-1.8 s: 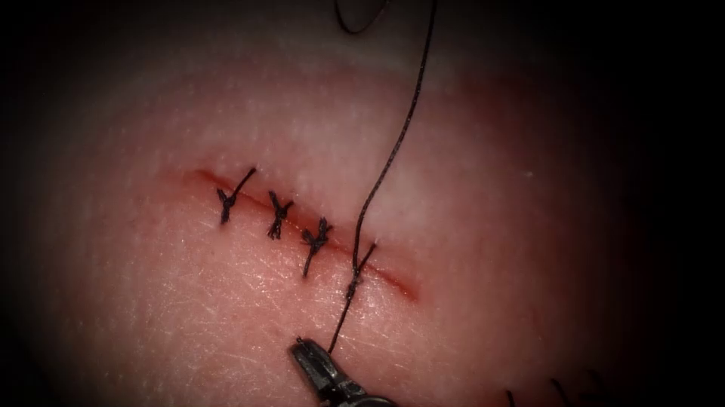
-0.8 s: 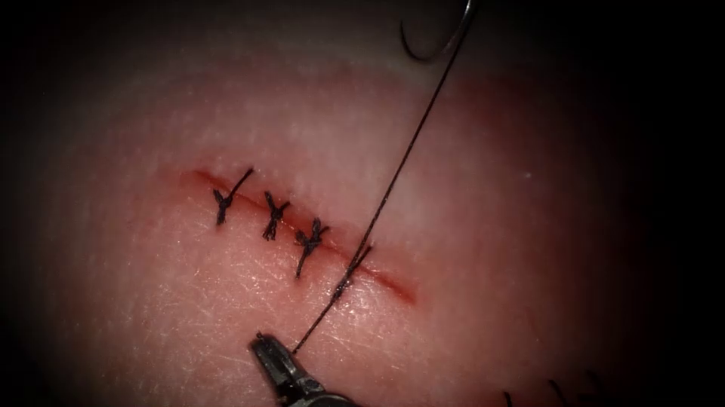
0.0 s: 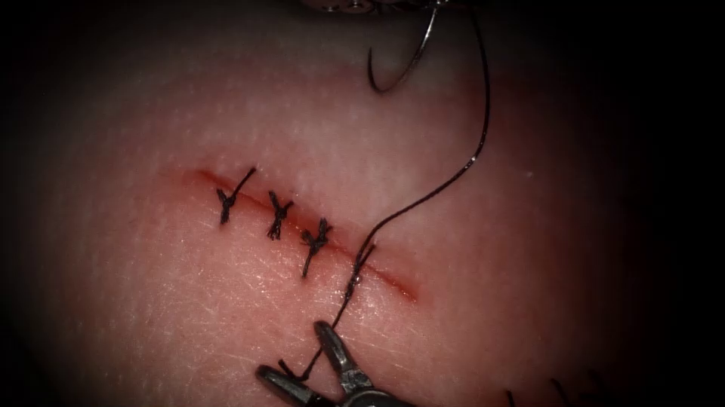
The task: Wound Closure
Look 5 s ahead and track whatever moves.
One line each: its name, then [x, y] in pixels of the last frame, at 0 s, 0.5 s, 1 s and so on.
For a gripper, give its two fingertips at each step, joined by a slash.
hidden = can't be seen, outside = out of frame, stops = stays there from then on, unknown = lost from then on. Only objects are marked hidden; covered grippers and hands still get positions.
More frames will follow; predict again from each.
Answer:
curved suture needle: [402, 51] [361, 73] [321, 96] [289, 127] [253, 143] [256, 146] [253, 158] stops
black suture thread: [403, 209] [396, 222] [389, 232] [379, 232] [366, 246] [369, 249] [360, 262] [354, 276] [350, 288] [345, 300] [342, 304]
left gripper: outside outside [414, 36]/[413, 49] [385, 66]/[383, 79] [344, 136]/[342, 151] [335, 206]/[331, 220] [349, 234]/[345, 247] [350, 237]/[347, 249] [346, 235]/[344, 248] [343, 234]/[340, 247] [337, 235]/[335, 248]
right gripper: [258, 371]/[321, 323] [268, 322]/[320, 277] [287, 272]/[325, 235] [340, 218]/[350, 208] [366, 189]/[377, 179] [372, 158]/[381, 146] [327, 173]/[333, 159] [307, 236]/[301, 207] [296, 308]/[276, 261] [285, 380]/[252, 315] [280, 393]/[258, 352]

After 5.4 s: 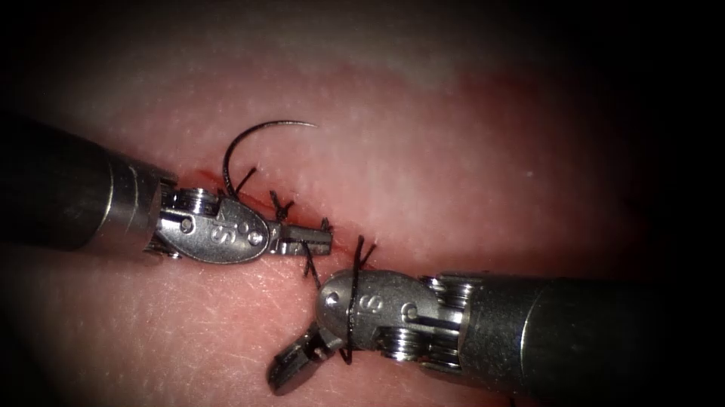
curved suture needle: [254, 165] [263, 170] [283, 209] [256, 237] [199, 280] [152, 317] [117, 353] [105, 373] [95, 382] [89, 388] [96, 385]
black suture thread: [340, 305] [340, 305] [338, 305] [349, 288] [331, 305] [317, 317] [317, 318] [317, 314] [312, 311] [312, 306] [331, 298]
left gripper: [332, 236]/[331, 249] [328, 242]/[327, 256] [287, 274]/[285, 287] [262, 322]/[259, 336] [222, 384]/[220, 399] outside outside outside outside outside outside
right gripper: [278, 391]/[270, 378] [278, 388]/[270, 374] [285, 366]/[278, 352] [340, 328]/[332, 313] [358, 308]/[350, 296] [374, 268]/[367, 256] [382, 239]/[374, 227] [377, 226]/[369, 214] [369, 219]/[362, 207] [364, 215]/[356, 198] [371, 223]/[358, 182]

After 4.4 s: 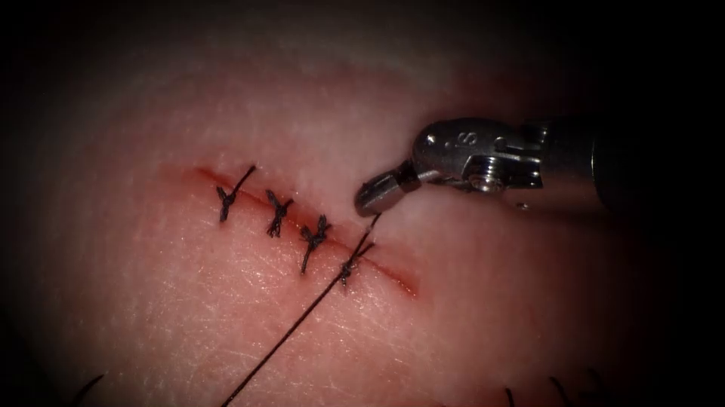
curved suture needle: [87, 389] [95, 386] [102, 382] [130, 298] [151, 262] [204, 217] [236, 194] [242, 188] [224, 141] [230, 152] [236, 164]
black suture thread: [308, 308] [327, 300] [346, 292] [328, 318] [333, 296] [357, 278] [369, 267] [374, 271] [379, 258] [383, 263] [399, 265]
left gripper: outside outside outside [197, 318]/[196, 341] [245, 237]/[244, 260] [307, 165]/[306, 185] [339, 146]/[336, 163] [365, 157]/[362, 173] [357, 189]/[355, 203] [345, 229]/[343, 244] [358, 251]/[357, 265]
right gripper: [362, 214]/[356, 201] [370, 222]/[358, 185] [377, 230]/[360, 168] [433, 200]/[427, 142] [421, 191]/[423, 177] [339, 218]/[343, 206] [292, 258]/[297, 243] [280, 279]/[283, 265] [290, 228]/[298, 216] [320, 194]/[331, 183] [374, 199]/[385, 191]

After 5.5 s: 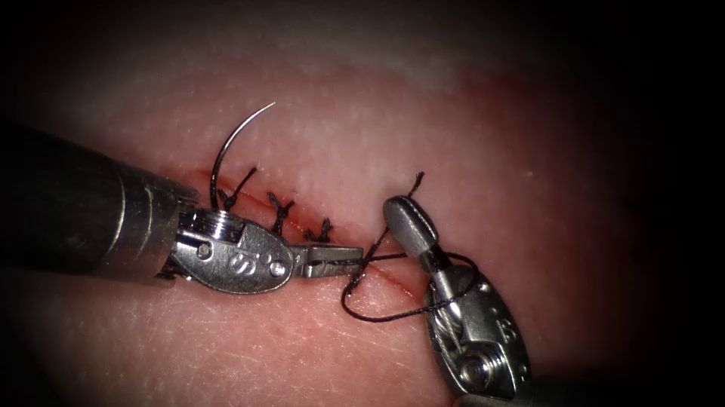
curved suture needle: [237, 165] [237, 170] [236, 172] [232, 169] [215, 155] [247, 154] [275, 115] [304, 92] [333, 69] [362, 45] [360, 46]
black suture thread: [401, 266] [398, 258] [394, 244] [396, 241] [401, 240] [389, 244] [373, 232] [378, 214] [383, 196] [387, 179] [382, 181]
left gripper: [364, 254]/[362, 268] [369, 255]/[368, 270] [371, 257]/[370, 271] [369, 250]/[368, 265] [362, 219]/[361, 233] [362, 154]/[361, 167] [403, 83]/[402, 95] [424, 55]/[423, 65] [446, 28]/[444, 35] [467, 0]/[464, 5] [468, 0]/[466, 9]
right gripper: [386, 205]/[398, 198] [394, 201]/[426, 190] [393, 178]/[426, 170] [391, 173]/[409, 169] [385, 174]/[397, 171] [368, 196]/[379, 190] [351, 243]/[362, 235] [337, 265]/[348, 256] [322, 286]/[334, 277] [308, 308]/[319, 297] [280, 334]/[290, 323]

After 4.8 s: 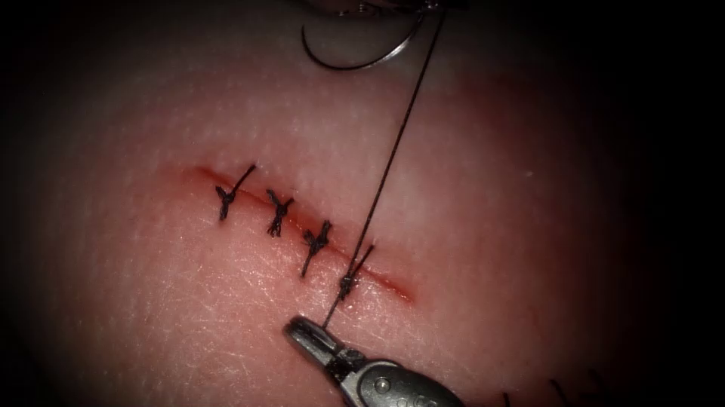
curved suture needle: [360, 45] [360, 46] [362, 38] [327, 47] [294, 56] [279, 60] [279, 56] [283, 54] [305, 51] [316, 51] [318, 50]
black suture thread: [384, 179] [378, 184] [378, 190] [380, 194] [379, 199] [372, 201] [365, 199] [360, 196] [362, 194] [353, 195] [368, 199]
left gripper: [468, 0]/[466, 8] [469, 0]/[467, 10] outside outside [378, 0]/[376, 2] outside outside outside outside outside outside
right gripper: [287, 329]/[298, 318] [270, 341]/[279, 330] [267, 358]/[300, 323] [306, 343]/[349, 303] [339, 322]/[391, 277] [343, 278]/[397, 239] [324, 257]/[380, 219] [308, 236]/[364, 197] [290, 218]/[344, 180] [275, 213]/[326, 174] [285, 204]/[305, 188]

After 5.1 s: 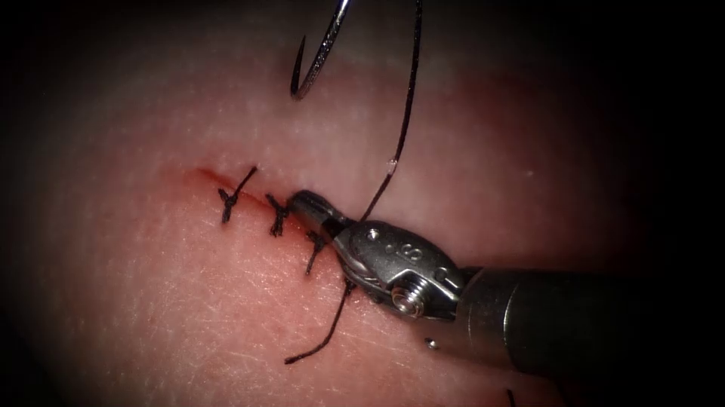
curved suture needle: [318, 50] [358, 56] [398, 62] [427, 72] [402, 99] [420, 109] [413, 111] stops
black suture thread: [373, 200] [447, 178] [522, 156] [568, 165] [547, 263] [538, 284] [517, 283] stops
left gripper: outside outside outside [522, 27]/[519, 40] [502, 136]/[498, 149] [481, 184]/[476, 195] [433, 141]/[420, 227] [404, 104]/[394, 220] [359, 182]/[356, 294] [334, 278]/[337, 383] [319, 318]/[330, 404]
right gripper: [289, 202]/[300, 192] [372, 228]/[396, 205] [455, 253]/[492, 218] [556, 280]/[604, 241] [652, 280]/[681, 247] outside outside [592, 219]/[642, 184] [552, 212]/[603, 174] [525, 210]/[578, 170] [513, 216]/[568, 173]

